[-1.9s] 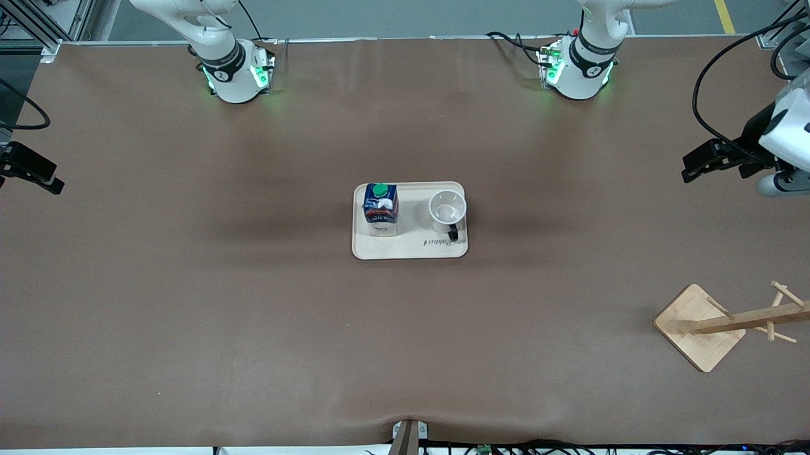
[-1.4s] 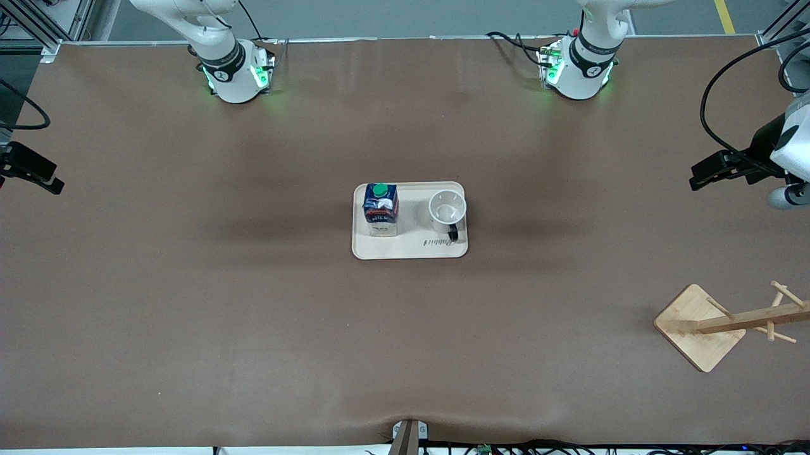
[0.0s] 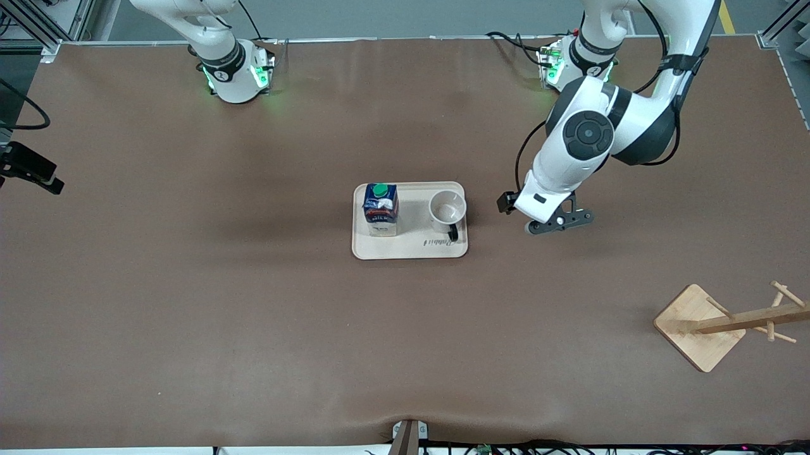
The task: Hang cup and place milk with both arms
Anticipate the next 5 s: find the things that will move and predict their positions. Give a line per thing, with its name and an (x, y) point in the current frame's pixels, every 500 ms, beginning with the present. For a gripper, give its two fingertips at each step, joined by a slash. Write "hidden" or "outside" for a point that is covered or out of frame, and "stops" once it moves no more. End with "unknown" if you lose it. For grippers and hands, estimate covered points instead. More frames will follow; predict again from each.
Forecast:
white smiley mug: (447, 211) (447, 211) (447, 211) (446, 212) (447, 217) (495, 230) (584, 247) (677, 245) (734, 239) (751, 246) (762, 254)
robot's left gripper: (507, 210)/(544, 202) (485, 208)/(521, 202) (459, 202)/(480, 199) (447, 208)/(464, 205) (457, 210)/(459, 210) (507, 223)/(509, 222) (599, 239)/(602, 239) (704, 239)/(707, 239) (766, 232)/(770, 232) (775, 241)/(779, 241) (784, 251)/(787, 252)
robot's right gripper: (3, 185)/(59, 189) (5, 186)/(60, 190) (6, 187)/(61, 191) (30, 200)/(81, 204) (49, 206)/(98, 210) (78, 209)/(125, 211) (131, 200)/(174, 206) (211, 197)/(250, 207) (247, 195)/(284, 205) (295, 199)/(329, 210) (338, 201)/(369, 214)

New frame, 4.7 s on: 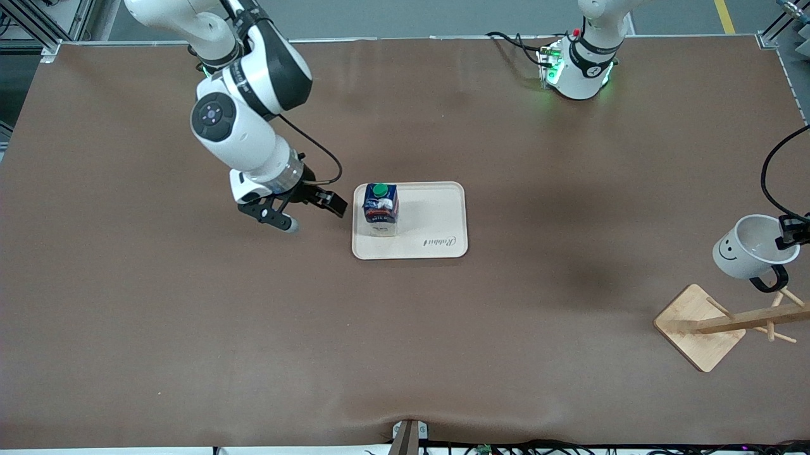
white smiley mug: (754, 249) (766, 257) (761, 282) (757, 308) (760, 293) (756, 301) (758, 297) (760, 291) (761, 290) (758, 295) (758, 296)
blue milk carton: (381, 209) (381, 209) (383, 209) (385, 209) (385, 210) (381, 210) (381, 209) (380, 209) (381, 210) (381, 210) (344, 206)
robot's left gripper: (780, 245)/(784, 245) (793, 253)/(797, 253) (791, 263)/(794, 263) (768, 263)/(803, 268) (748, 256)/(796, 258) (727, 236)/(774, 233) (737, 228)/(787, 225) (732, 193)/(790, 191) (706, 153)/(760, 151) (693, 134)/(747, 131) (694, 133)/(748, 130)
robot's right gripper: (309, 201)/(341, 213) (350, 200)/(382, 212) (358, 197)/(390, 210) (363, 192)/(396, 205) (364, 196)/(397, 209) (357, 192)/(390, 206) (356, 193)/(390, 206) (354, 195)/(387, 209) (369, 189)/(402, 202) (367, 198)/(393, 207) (334, 193)/(359, 204)

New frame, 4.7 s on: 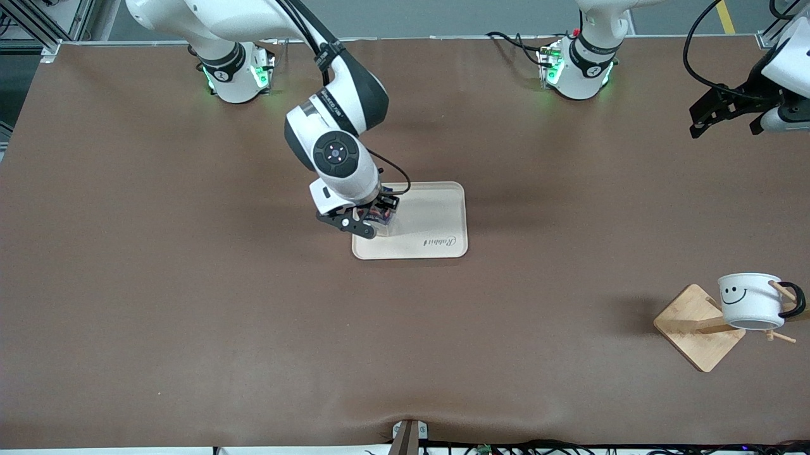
blue milk carton: (377, 211) (308, 204) (190, 211) (152, 222) (163, 217) (169, 215) stops
robot's left gripper: (694, 134)/(749, 131) (692, 131)/(746, 128) (723, 127)/(779, 120) (720, 123)/(776, 117) (720, 117)/(777, 111) (721, 111)/(778, 105) (712, 108)/(769, 104) stops
robot's right gripper: (360, 198)/(385, 207) (278, 193)/(301, 203) (155, 196)/(179, 208) (113, 215)/(137, 220) (136, 209)/(157, 212) (137, 203)/(161, 206) (135, 199)/(169, 204) (93, 209)/(132, 214) (9, 190)/(61, 196) (1, 147)/(55, 153) outside/(40, 150)

